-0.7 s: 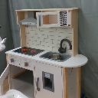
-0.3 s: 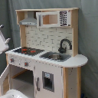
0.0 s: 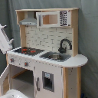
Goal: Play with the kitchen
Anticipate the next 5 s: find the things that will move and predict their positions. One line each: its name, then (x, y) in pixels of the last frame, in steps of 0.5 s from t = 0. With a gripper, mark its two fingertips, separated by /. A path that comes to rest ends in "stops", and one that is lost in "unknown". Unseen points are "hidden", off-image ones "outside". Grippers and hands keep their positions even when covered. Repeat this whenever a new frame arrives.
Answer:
white robot gripper: (6, 26)/(14, 39) (12, 27)/(19, 40) (19, 27)/(25, 40) (26, 26)/(32, 39) (33, 25)/(37, 38) (38, 24)/(41, 37) (43, 22)/(45, 35) (47, 21)/(49, 34) (51, 18)/(52, 30) (52, 18)/(53, 29) (53, 19)/(53, 28)

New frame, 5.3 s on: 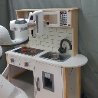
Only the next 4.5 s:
white toy microwave door: (54, 19) (54, 19) (54, 19) (54, 18) (55, 18) (56, 18) stops
white robot gripper: (49, 22)/(49, 24) (47, 21)/(47, 22) (47, 19)/(47, 21) (47, 18)/(47, 20) (45, 19)/(45, 20) (44, 18)/(44, 19) (43, 17)/(43, 18) (41, 16)/(41, 17) (35, 15)/(36, 17) (34, 14)/(36, 17)

